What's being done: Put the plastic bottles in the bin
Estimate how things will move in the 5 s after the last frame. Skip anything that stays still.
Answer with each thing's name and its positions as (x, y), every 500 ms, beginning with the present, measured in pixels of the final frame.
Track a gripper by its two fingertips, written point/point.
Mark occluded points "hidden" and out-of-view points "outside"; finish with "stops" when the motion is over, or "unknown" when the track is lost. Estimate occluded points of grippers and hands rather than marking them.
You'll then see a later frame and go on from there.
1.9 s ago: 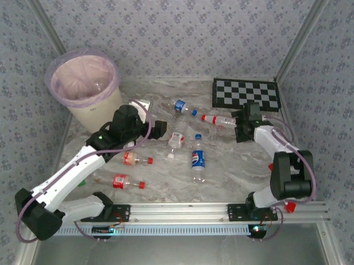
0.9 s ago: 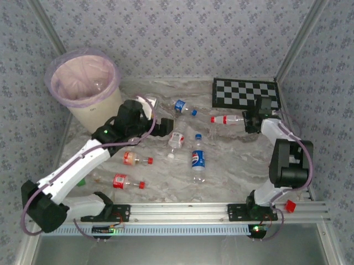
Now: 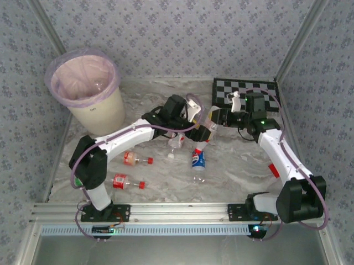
clear bottle with red cap and red band: (207, 128) (204, 129) (193, 126) (158, 83) (81, 42) (89, 71) (97, 79) (101, 82) hidden (103, 84) (103, 84)
Pepsi bottle with blue cap: (198, 159) (198, 159) (198, 159) (198, 159) (198, 159) (198, 159) (198, 159) (199, 159) (200, 160) (212, 153) (211, 125)
robot's left gripper: (199, 126)/(210, 134) (204, 127)/(210, 131) (194, 126)/(200, 129) (156, 79)/(164, 81) (76, 43)/(85, 41) (89, 78)/(97, 76) (99, 89)/(113, 85) (87, 75)/(108, 72) (93, 73)/(118, 75) (150, 111)/(170, 115) (171, 108)/(188, 110)
robot's right gripper: (210, 116)/(215, 117) (204, 117)/(209, 117) (208, 115)/(224, 114) (214, 119)/(231, 118) (214, 122)/(231, 122) (216, 124)/(234, 124) (217, 126)/(235, 127) (203, 146)/(220, 147) (194, 168)/(211, 171) (207, 166)/(216, 168) (211, 140)/(219, 142)

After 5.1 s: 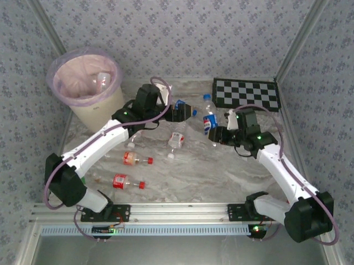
clear bottle with red cap and red band: (103, 84) (103, 84) (103, 84) (103, 84) (103, 84) (103, 84) (106, 83) (111, 82) (116, 81) (116, 81) hidden
Pepsi bottle with blue cap: (210, 121) (199, 106) (195, 103) (186, 91) (134, 65) (93, 62) (91, 72) (99, 79) (105, 84) stops
cream bin with purple liner: (90, 90) (90, 90) (90, 90) (90, 90) (90, 90) (90, 90) (92, 90) (95, 89) stops
robot's left gripper: (174, 109)/(190, 110) (191, 114)/(203, 112) (193, 113)/(199, 111) (183, 100)/(189, 99) (135, 69)/(141, 68) (83, 70)/(90, 68) (90, 86)/(96, 85) (97, 94)/(108, 92) (92, 86)/(111, 84) (89, 74)/(113, 75) (151, 91)/(171, 99)
robot's right gripper: (209, 135)/(216, 136) (196, 122)/(201, 122) (195, 120)/(200, 119) (199, 120)/(215, 115) (204, 125)/(221, 122) (205, 127)/(222, 124) (205, 129)/(222, 126) (204, 129)/(220, 127) (203, 129)/(220, 127) (205, 128)/(223, 126) (213, 125)/(231, 126)

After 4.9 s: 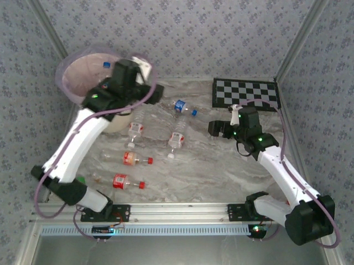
Pepsi bottle with blue cap: (105, 84) (105, 84) (105, 84) (105, 84) (105, 84) (105, 84) (105, 84) hidden hidden hidden (90, 94)
clear bottle with white cap: (177, 137) (178, 137) (180, 137) (171, 124) (120, 71) (102, 60) (104, 72) (102, 77) (101, 81) hidden hidden
robot's left gripper: (137, 81)/(158, 88) (172, 124)/(189, 131) (175, 130)/(188, 134) (181, 123)/(190, 126) (119, 49)/(130, 51) (95, 59)/(104, 58) (103, 76)/(111, 76) (99, 70)/(112, 69) (110, 80)/(115, 79) (104, 74)/(116, 71) (137, 65)/(155, 69)
robot's right gripper: (211, 125)/(229, 126) (214, 127)/(232, 129) (213, 128)/(231, 131) (214, 128)/(231, 130) (215, 129)/(233, 131) (215, 130)/(233, 133) (218, 132)/(235, 135) (215, 132)/(232, 135) stops

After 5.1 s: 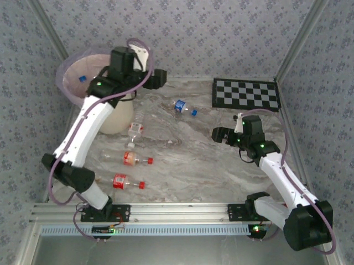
small bottle with blue label: (182, 107) (182, 107) (182, 107) (181, 107) (181, 101) (167, 77) (130, 58) (110, 71) (113, 79) hidden hidden
robot's left gripper: (145, 71)/(163, 74) (166, 100)/(183, 94) (176, 109)/(189, 97) (177, 114)/(186, 103) (177, 104)/(184, 99) (174, 73)/(182, 71) (112, 51)/(121, 49) (106, 74)/(113, 72) (101, 71)/(115, 69) (114, 87)/(116, 87) (106, 73)/(117, 71)
robot's right gripper: (214, 133)/(231, 136) (216, 135)/(233, 138) (218, 135)/(235, 139) (219, 136)/(236, 140) (218, 136)/(235, 140) (217, 136)/(234, 140) (215, 136)/(232, 139) (215, 135)/(231, 139) (214, 135)/(230, 140) (211, 137)/(227, 141) (210, 138)/(226, 141)

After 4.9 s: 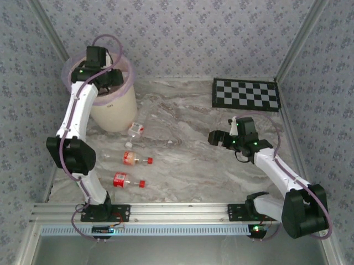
clear bottle with white cap: (137, 128) (137, 128) (137, 128) (137, 128) (137, 128) (137, 128) (141, 128) (157, 133) (166, 138) (148, 109) (129, 80)
robot's left gripper: (109, 80)/(118, 79) (89, 66)/(96, 65) (100, 91)/(103, 90) (87, 71)/(101, 68) (119, 98)/(140, 101) (141, 126)/(159, 132) (133, 123)/(151, 128) (146, 132)/(162, 136) (157, 131)/(174, 135) (161, 135)/(172, 138) (162, 100)/(173, 102)
robot's right gripper: (210, 137)/(226, 141) (208, 137)/(224, 140) (208, 137)/(224, 140) (207, 137)/(223, 140) (209, 131)/(226, 134) (211, 130)/(228, 133) (215, 132)/(232, 135) (215, 133)/(232, 137) (215, 132)/(232, 136) (216, 133)/(233, 137) (213, 131)/(228, 135)

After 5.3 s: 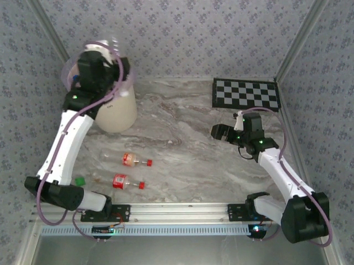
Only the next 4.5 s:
clear bottle with red cap and red band: hidden (122, 82) (122, 82) (122, 81) (123, 81) (123, 80) (127, 79) (138, 81) (155, 83) (169, 85)
clear bottle with white cap: hidden hidden (100, 92) (100, 92) (100, 92) (100, 92) (103, 93) (114, 94) (130, 93) (142, 93)
clear bottle with white cap: (118, 62) (99, 63) (103, 79) (103, 85) (103, 85) (104, 86) (109, 88) (122, 89) (139, 88) (153, 87)
cream bin with purple liner: (102, 89) (102, 89) (102, 89) (102, 89) (102, 89) (102, 89) (105, 90) (117, 91) (135, 90) (149, 90)
robot's left gripper: (113, 62)/(125, 60) (92, 58)/(102, 54) (85, 67)/(103, 61) (87, 64)/(96, 62) (92, 74)/(98, 72) (71, 52)/(79, 48) (92, 76)/(95, 74) (106, 73)/(109, 71) (134, 67)/(137, 67) (145, 66)/(157, 65)
robot's right gripper: (213, 130)/(229, 135) (214, 134)/(230, 138) (214, 134)/(229, 139) (213, 135)/(228, 139) (212, 134)/(228, 139) (210, 135)/(226, 139) (210, 135)/(226, 139) (207, 136)/(223, 139) (208, 136)/(224, 139) (211, 132)/(227, 136)

